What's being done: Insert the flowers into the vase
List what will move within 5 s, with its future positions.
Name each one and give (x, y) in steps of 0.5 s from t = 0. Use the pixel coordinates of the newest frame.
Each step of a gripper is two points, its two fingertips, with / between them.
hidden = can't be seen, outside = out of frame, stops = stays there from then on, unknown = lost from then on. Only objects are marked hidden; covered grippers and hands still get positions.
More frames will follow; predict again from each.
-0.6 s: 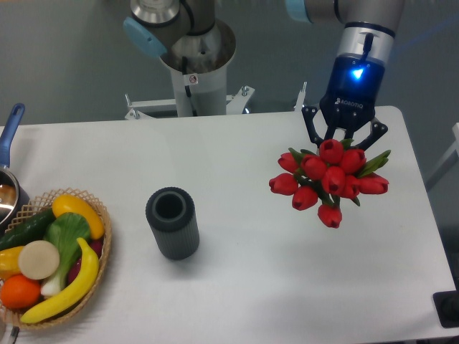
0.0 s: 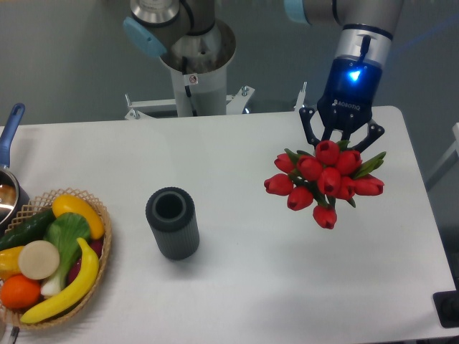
red tulip bouquet: (325, 181) (273, 172) (222, 164) (178, 153) (142, 140) (135, 142) (144, 158) (155, 176) (163, 192) (166, 200) (170, 202)
gripper: (331, 176)/(319, 173) (323, 179)/(311, 175) (255, 189)/(244, 182) (185, 167)/(176, 158) (147, 163)/(140, 153) (145, 165)/(138, 155) (151, 175)/(144, 165) (160, 192)/(153, 182) (172, 204)/(165, 194) (174, 210)/(167, 201) (182, 216)/(168, 199)

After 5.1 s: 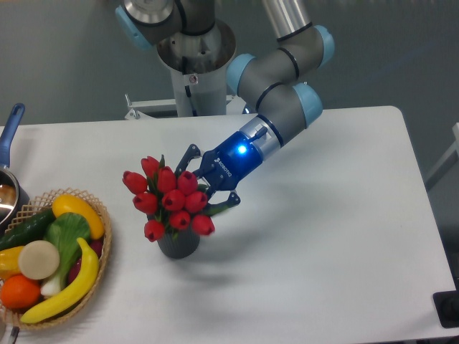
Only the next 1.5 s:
gripper: (185, 217)/(168, 197) (199, 220)/(168, 184) (205, 213)/(173, 180) (222, 196)/(187, 169)

